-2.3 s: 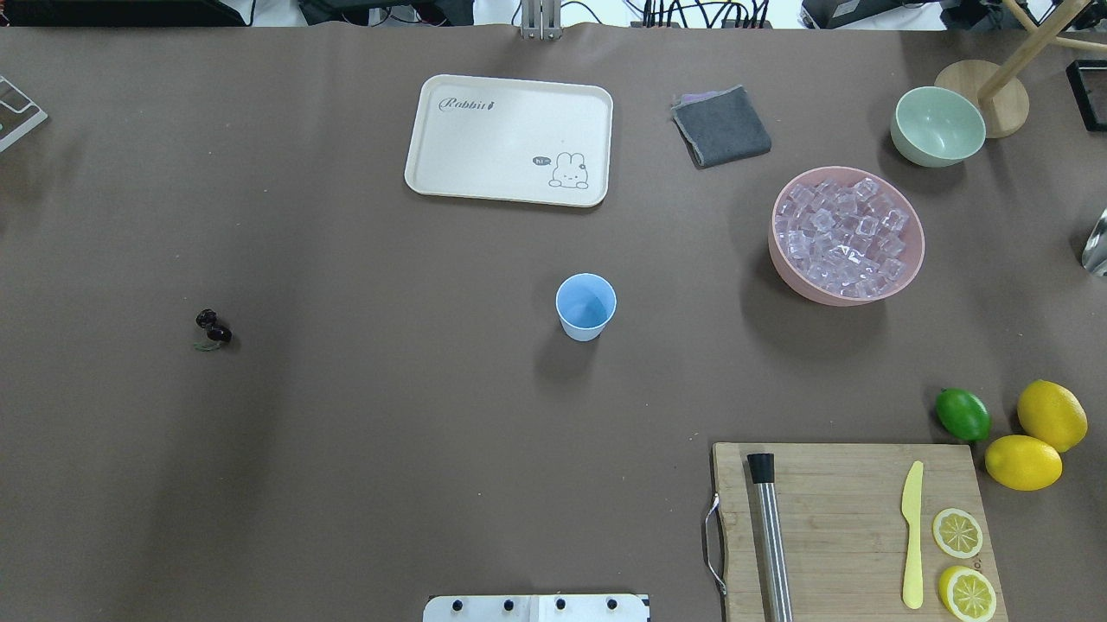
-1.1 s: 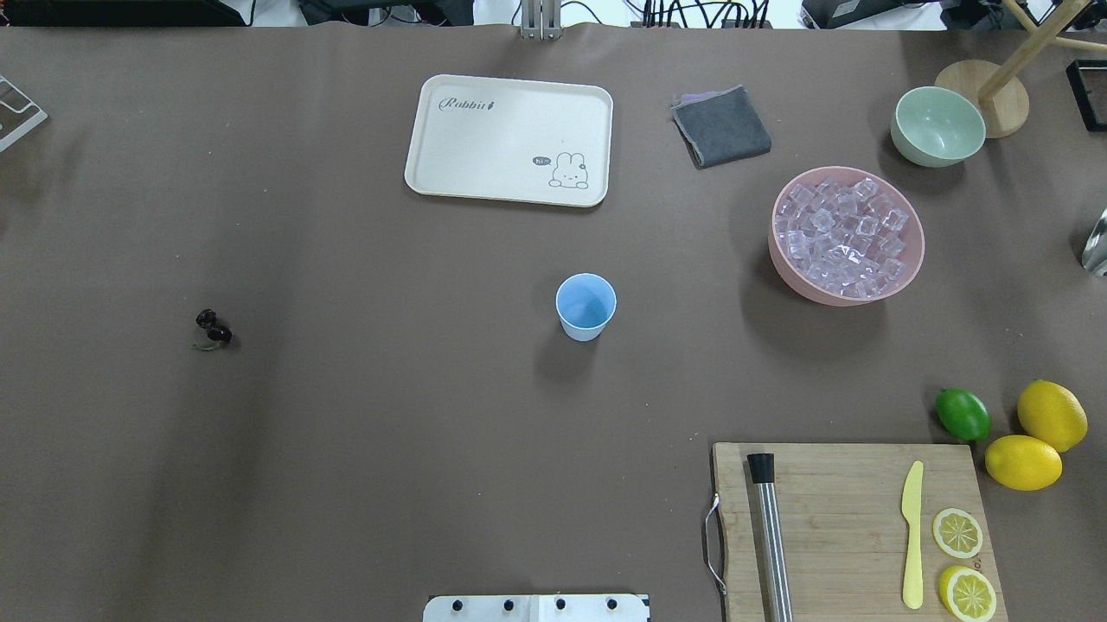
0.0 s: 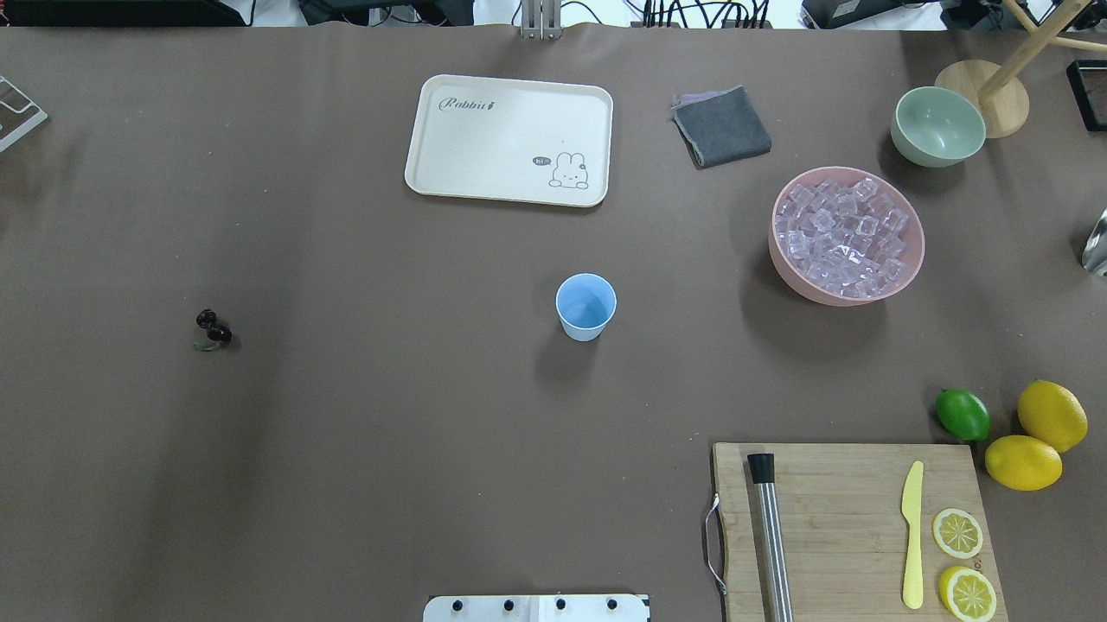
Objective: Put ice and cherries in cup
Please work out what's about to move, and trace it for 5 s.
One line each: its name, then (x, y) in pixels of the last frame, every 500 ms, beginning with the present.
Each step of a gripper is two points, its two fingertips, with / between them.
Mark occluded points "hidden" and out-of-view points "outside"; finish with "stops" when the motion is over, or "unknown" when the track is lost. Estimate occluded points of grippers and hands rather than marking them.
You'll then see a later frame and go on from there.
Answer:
robot's right gripper: outside (979, 175)/(1041, 154) (872, 212)/(933, 193) (835, 229)/(895, 211) (810, 217)/(867, 199) (804, 212)/(856, 198) (802, 218)/(852, 204) (809, 226)/(848, 215) (806, 232)/(845, 221) (811, 235)/(839, 227) (814, 227)/(828, 223)

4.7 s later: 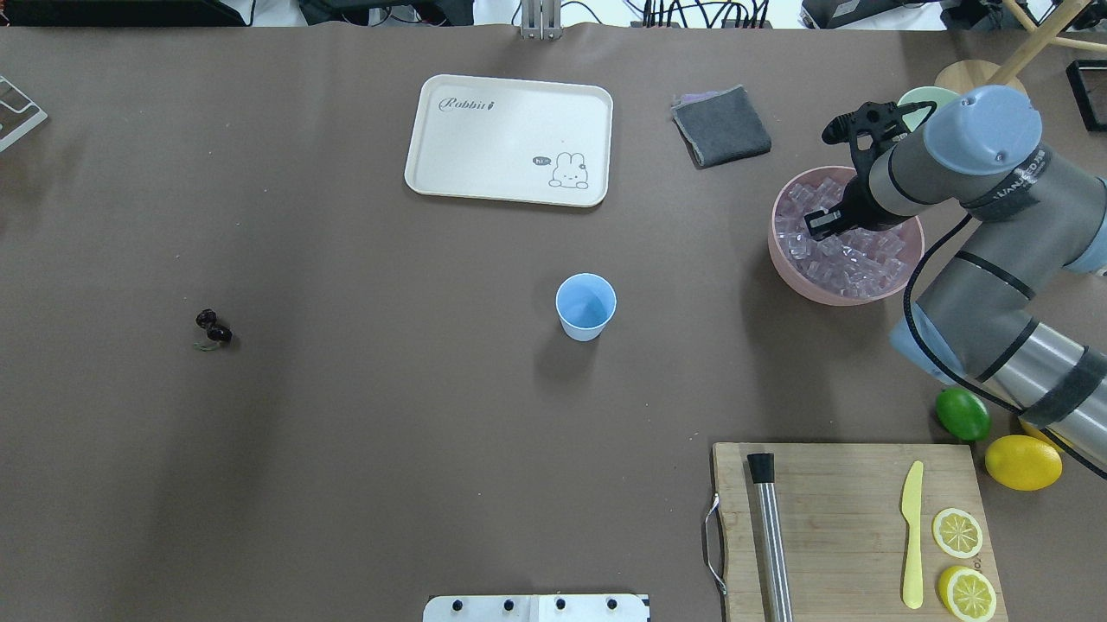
clear ice cube: (818, 228) (813, 209) (760, 199) (640, 222) (594, 263) (579, 291) (573, 313) stops
robot's right gripper: (815, 233)/(831, 229) (814, 217)/(829, 214) (758, 200)/(774, 198) (637, 225)/(654, 225) (583, 266)/(601, 266) (577, 275)/(621, 275) (642, 268)/(713, 264) (755, 242)/(822, 226) (799, 243)/(863, 222) (809, 250)/(868, 233) (797, 264)/(849, 253)

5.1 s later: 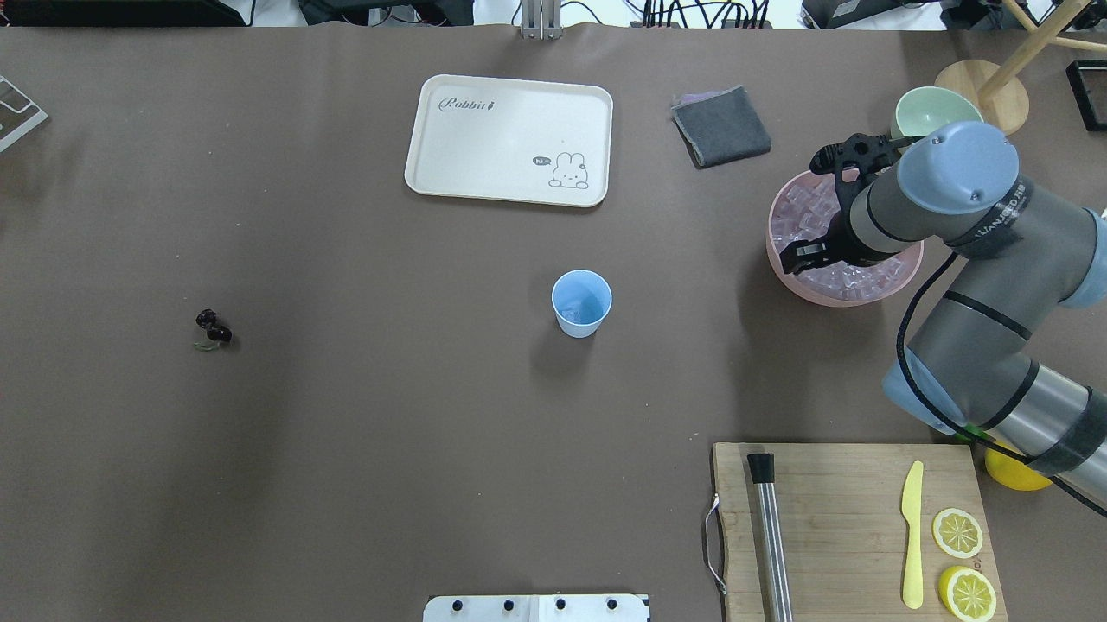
clear ice cube: (813, 270) (809, 270) (810, 269) (801, 259) (704, 257) (621, 259) (609, 276) (598, 294) (586, 311) stops
robot's right gripper: (794, 267)/(844, 257) (798, 271)/(830, 264) (806, 275)/(829, 270) (812, 255)/(835, 250) (728, 232)/(753, 229) (594, 257)/(621, 258) (571, 273)/(598, 275) (567, 275)/(620, 277) (646, 264)/(717, 261) (764, 243)/(829, 231) (803, 225)/(865, 210)

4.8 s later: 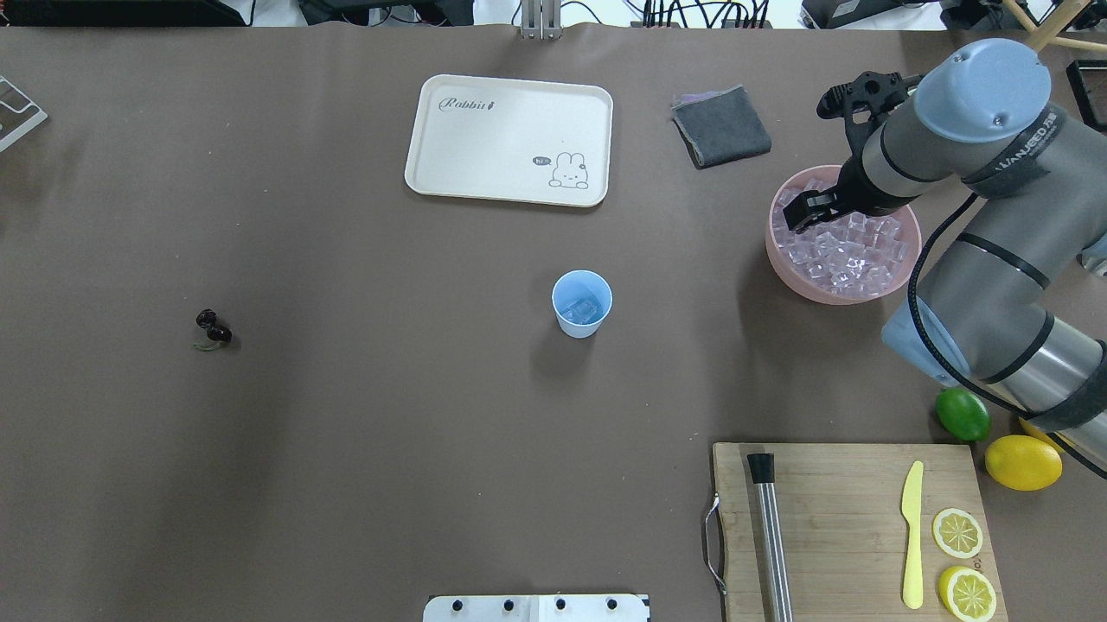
clear ice cube: hidden hidden (815, 206) (815, 206) (815, 206) (815, 201) (818, 185) (724, 223) (604, 284) (578, 307) (579, 312)
robot's right gripper: (797, 227)/(861, 212) (811, 226)/(871, 210) (812, 216)/(863, 199) (816, 211)/(859, 196) (822, 212)/(858, 200) (829, 210)/(846, 204) (825, 191)/(841, 187) (711, 232)/(728, 231) (588, 292)/(605, 292) (575, 296)/(592, 296) (565, 290)/(606, 291)

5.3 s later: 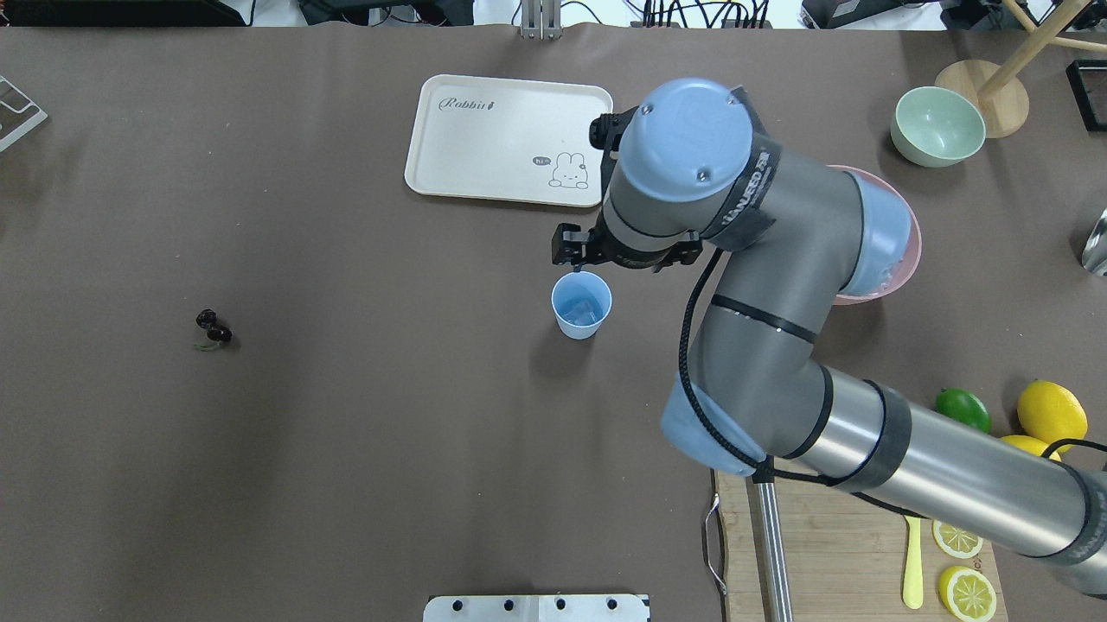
robot's left gripper: outside outside outside (72, 183)/(141, 192) (148, 230)/(213, 243) (179, 292)/(234, 303) (185, 301)/(235, 310) (206, 307)/(233, 312) (203, 310)/(233, 316) (196, 314)/(226, 320) (203, 316)/(223, 320)
robot's right gripper: (584, 262)/(651, 262) (787, 167)/(858, 158) (1060, 140)/outside outside outside outside outside stops

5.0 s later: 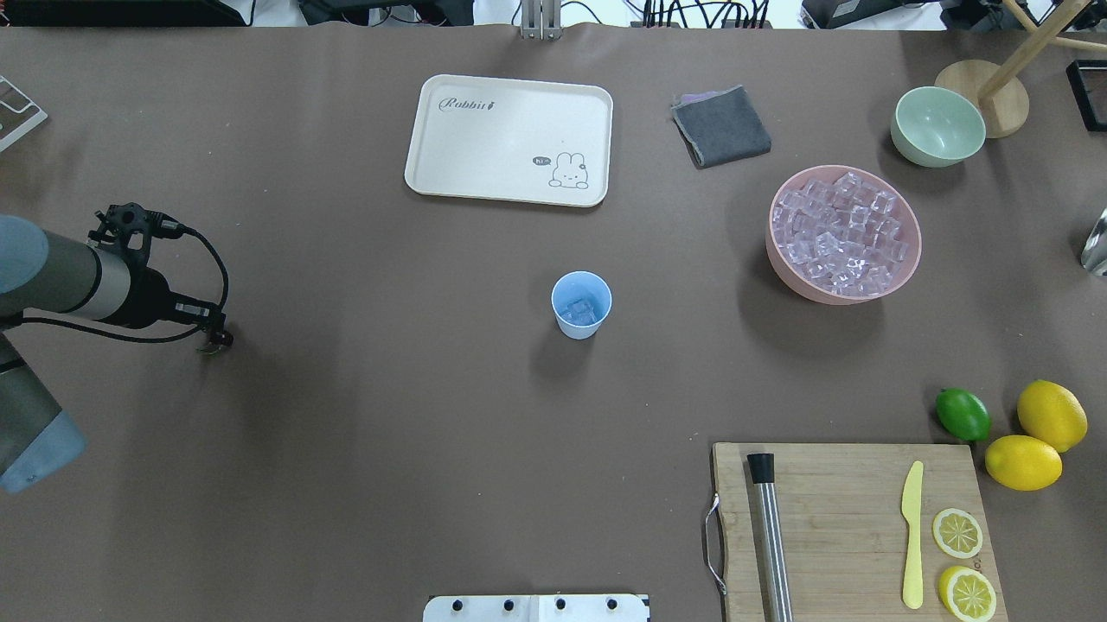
pair of dark cherries: (216, 335) (220, 330) (251, 302) (362, 249) (490, 246) (562, 283) (579, 294) (583, 299) stops
robot's left gripper: (203, 316)/(223, 320) (205, 316)/(221, 319) (231, 286)/(246, 288) (332, 207)/(351, 207) (473, 227)/(492, 223) (532, 266)/(551, 261) (551, 276)/(572, 271) (551, 278)/(585, 271) (526, 275)/(596, 260) (327, 222)/(404, 216) outside/(10, 155)

